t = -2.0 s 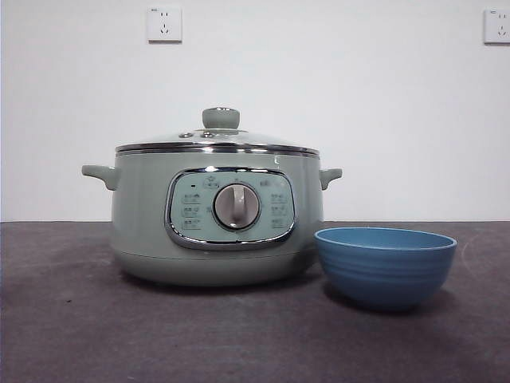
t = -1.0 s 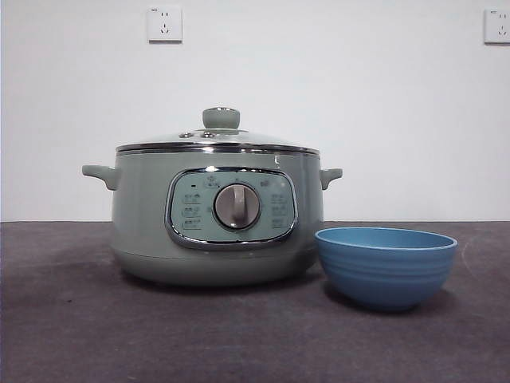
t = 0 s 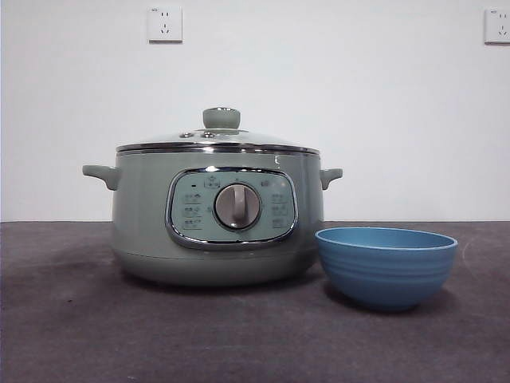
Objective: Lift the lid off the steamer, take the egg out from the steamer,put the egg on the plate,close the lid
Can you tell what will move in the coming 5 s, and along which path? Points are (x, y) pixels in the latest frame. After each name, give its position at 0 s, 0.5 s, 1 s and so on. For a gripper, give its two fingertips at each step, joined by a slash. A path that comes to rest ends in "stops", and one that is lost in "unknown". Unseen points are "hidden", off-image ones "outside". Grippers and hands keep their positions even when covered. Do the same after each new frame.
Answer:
glass lid with green knob: (218, 136) (218, 136) (218, 136) (218, 136) (218, 136) (218, 136) (216, 130) (194, 82) (139, 1) hidden hidden
left gripper: outside outside (155, 18)/(205, 11) (194, 88)/(244, 69) (200, 124)/(248, 113) (202, 127)/(245, 123) (202, 117)/(240, 115) (195, 85)/(234, 81) outside outside outside
right gripper: outside outside outside outside outside outside outside outside outside (246, 46)/(307, 91) (184, 146)/(245, 161)

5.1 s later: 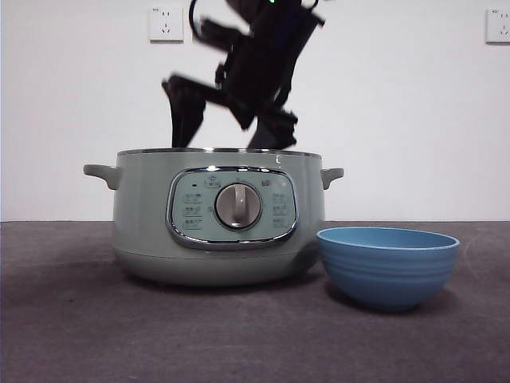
glass lid with green knob: hidden hidden hidden hidden hidden hidden hidden hidden hidden (113, 2) (178, 60)
brown egg: hidden hidden hidden (275, 60) (380, 52) (381, 181) (376, 222) hidden hidden hidden hidden
right gripper: (176, 158)/(237, 169) (190, 217)/(233, 223) (200, 186)/(236, 192) (249, 59)/(288, 68) (351, 52)/(396, 57) (350, 185)/(397, 183) (345, 238)/(389, 237) (344, 270)/(384, 269) (328, 243)/(382, 251) (367, 41)/(426, 72) outside

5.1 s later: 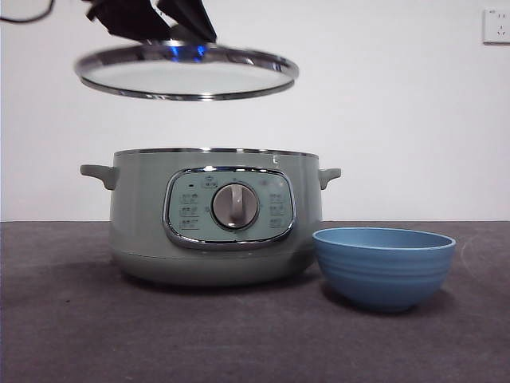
glass lid with green knob: (187, 68) (204, 106) (213, 124) (217, 135) stops
left gripper: (173, 39)/(215, 39) (191, 86)/(230, 82) (200, 109)/(239, 106) (204, 123)/(243, 121) (204, 125)/(243, 123) (203, 126)/(247, 122) (176, 87)/(224, 80) (133, 22)/(181, 12) outside outside outside

